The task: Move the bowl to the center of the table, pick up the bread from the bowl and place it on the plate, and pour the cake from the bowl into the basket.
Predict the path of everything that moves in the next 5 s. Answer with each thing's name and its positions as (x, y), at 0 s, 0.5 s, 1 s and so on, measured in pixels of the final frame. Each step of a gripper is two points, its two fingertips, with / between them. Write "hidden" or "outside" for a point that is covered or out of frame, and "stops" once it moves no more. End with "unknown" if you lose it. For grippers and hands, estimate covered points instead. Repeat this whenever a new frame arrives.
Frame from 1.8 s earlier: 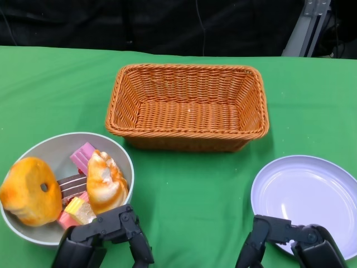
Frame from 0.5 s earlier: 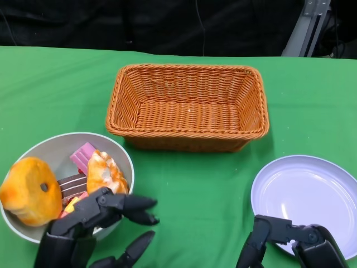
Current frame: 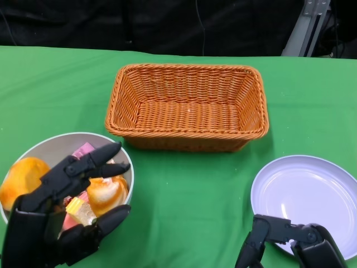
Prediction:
gray bowl: (67, 191) (67, 191) (67, 191) (67, 191) (67, 191) (67, 191) (67, 191) (70, 191) (73, 191) (79, 190) (96, 189)
orange and white bread roll: (107, 185) (107, 185) (107, 185) (107, 185) (107, 185) (107, 185) (107, 185) (110, 185) (112, 184) (118, 183) (135, 180)
golden ring-shaped bread: (32, 192) (32, 192) (32, 192) (32, 192) (32, 192) (32, 192) (32, 192) (35, 192) (38, 192) (44, 191) (61, 193)
purple cake slice: (88, 161) (88, 161) (88, 161) (88, 161) (88, 161) (88, 161) (88, 161) (90, 161) (91, 161) (96, 160) (108, 160)
chocolate cake slice: (73, 188) (73, 188) (73, 188) (73, 188) (73, 188) (73, 188) (74, 188) (76, 188) (78, 188) (84, 187) (98, 186)
pink cake slice: (76, 214) (76, 214) (76, 214) (76, 214) (76, 214) (76, 214) (77, 214) (80, 214) (82, 213) (88, 213) (105, 211)
yellow cake slice: (84, 214) (84, 214) (84, 214) (84, 214) (84, 214) (84, 214) (85, 214) (88, 214) (90, 214) (97, 213) (115, 211)
left gripper: (130, 207)/(120, 144) (86, 180)/(63, 99) (51, 163)/(20, 84) (38, 156)/(3, 81) (32, 159)/(0, 102) (27, 164)/(0, 129) (24, 169)/(2, 151) (25, 173)/(10, 154) (26, 176)/(18, 157) (30, 173)/(25, 158) (45, 175)/(43, 161)

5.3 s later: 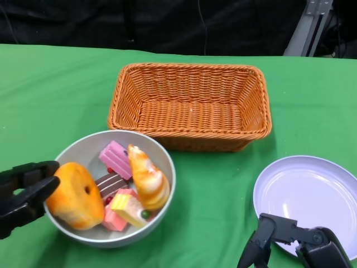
gray bowl: (110, 189) (134, 189) (157, 190) (181, 191) (188, 191) (191, 192) stops
orange and white bread roll: (148, 178) (171, 179) (194, 180) (218, 181) (223, 181) (227, 181) stops
golden ring-shaped bread: (75, 196) (98, 196) (121, 196) (144, 197) (150, 196) stops
purple cake slice: (117, 160) (139, 160) (160, 161) (182, 162) (187, 162) (190, 162) stops
chocolate cake slice: (110, 186) (131, 187) (152, 188) (172, 188) (178, 188) (181, 188) stops
pink cake slice: (120, 210) (141, 211) (163, 211) (184, 212) (189, 213) stops
yellow cake slice: (131, 210) (154, 211) (177, 212) (200, 213) (206, 213) stops
left gripper: (59, 179)/(59, 164) (82, 177)/(81, 163) (105, 175)/(104, 163) (128, 174)/(127, 162) (136, 175)/(133, 161) (139, 178)/(132, 158) (135, 183)/(123, 151) (134, 185)/(122, 149) (136, 184)/(125, 148) (137, 183)/(126, 147) (138, 181)/(126, 146)
right gripper: (265, 267)/(238, 267) (265, 267)/(237, 267) (264, 267)/(237, 266) (264, 267)/(237, 265) (265, 267)/(235, 260) (256, 259)/(231, 234) (231, 238)/(221, 180) (213, 223)/(210, 153) (205, 213)/(201, 146) (216, 209)/(204, 147) (218, 212)/(203, 152)

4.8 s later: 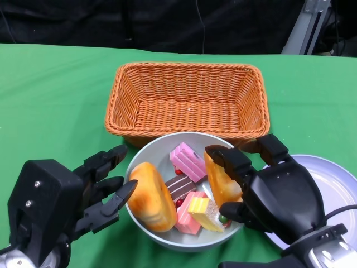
orange and white bread roll: (226, 181) (226, 181) (230, 183) (231, 185) (233, 170) (236, 151) (266, 153) (303, 160) (328, 178) (330, 188) (325, 187)
golden ring-shaped bread: (152, 197) (152, 197) (152, 194) (153, 189) stops
purple cake slice: (190, 162) (190, 162) (194, 163) (201, 164) stops
right gripper: (220, 209)/(205, 149) (217, 215)/(200, 158) (210, 205)/(199, 186) (207, 200)/(203, 194) (213, 189)/(210, 184) (221, 175)/(217, 170) (250, 174)/(245, 170) (286, 177)/(278, 173) (306, 187)/(300, 182) (310, 194)/(299, 171) (313, 202)/(294, 163)

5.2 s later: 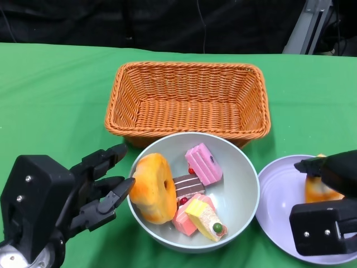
orange and white bread roll: (324, 187) (297, 195) stops
left gripper: (134, 178)/(126, 145) (134, 178)/(126, 145) (134, 178)/(125, 145) (134, 178)/(125, 146) (135, 178)/(126, 145) (136, 178)/(127, 145) (136, 178)/(127, 145) (136, 179)/(126, 146) (135, 181)/(125, 146) (126, 175)/(113, 141) (104, 157)/(84, 129)
right gripper: (315, 207)/(295, 165) (310, 215)/(284, 159) (307, 213)/(283, 144) (293, 203)/(269, 128) (266, 191)/(244, 109) (239, 189)/(216, 108) (214, 189)/(187, 112) (200, 191)/(171, 121) (182, 194)/(153, 131) (171, 200)/(141, 142) (167, 204)/(136, 148)

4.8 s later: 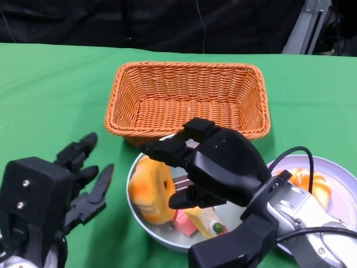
golden ring-shaped bread: (153, 189) (152, 189) (152, 184) (152, 179) (153, 168) (162, 155) (192, 149) (233, 138) (275, 126) (311, 127) (331, 153)
purple cake slice: (203, 164) hidden hidden hidden hidden hidden (208, 170) stops
yellow cake slice: (206, 219) (205, 220) (201, 221) (197, 223) stops
left gripper: (113, 164)/(95, 133) (90, 147)/(68, 122) (90, 146)/(68, 120) (91, 144)/(68, 119) (90, 143)/(67, 117) (89, 143)/(67, 116) (89, 143)/(69, 116) (87, 144)/(67, 117) (85, 144)/(66, 118) (84, 144)/(65, 117) (84, 142)/(66, 114)
right gripper: (169, 203)/(137, 147) (165, 205)/(134, 151) (163, 199)/(140, 161) (162, 192)/(146, 171) (164, 185)/(153, 176) (179, 179)/(169, 175) (209, 174)/(198, 170) (248, 164)/(236, 158) (288, 154)/(275, 146) (323, 153)/(307, 143) (343, 179)/(327, 164)

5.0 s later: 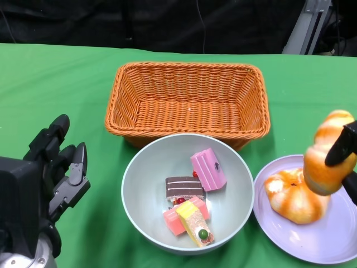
golden ring-shaped bread: (331, 153) (341, 183) (349, 204) (340, 212) (329, 218) (314, 218) (313, 227) stops
left gripper: (84, 142)/(66, 114) (83, 142)/(66, 114) (84, 141)/(66, 113) (85, 141)/(68, 113) (85, 141)/(68, 113) (86, 143)/(69, 114) (85, 142)/(67, 114) (86, 142)/(68, 113) (97, 143)/(75, 100) (110, 159)/(97, 99) (121, 187)/(129, 117)
right gripper: (343, 179)/(327, 164) (351, 207)/(335, 191) (356, 225)/(343, 210) (350, 230)/(336, 215) (339, 230)/(322, 210) (319, 223)/(298, 170) (314, 219)/(292, 143) (320, 215)/(298, 135) (308, 219)/(293, 134) (299, 215)/(290, 140) (286, 210)/(274, 165)

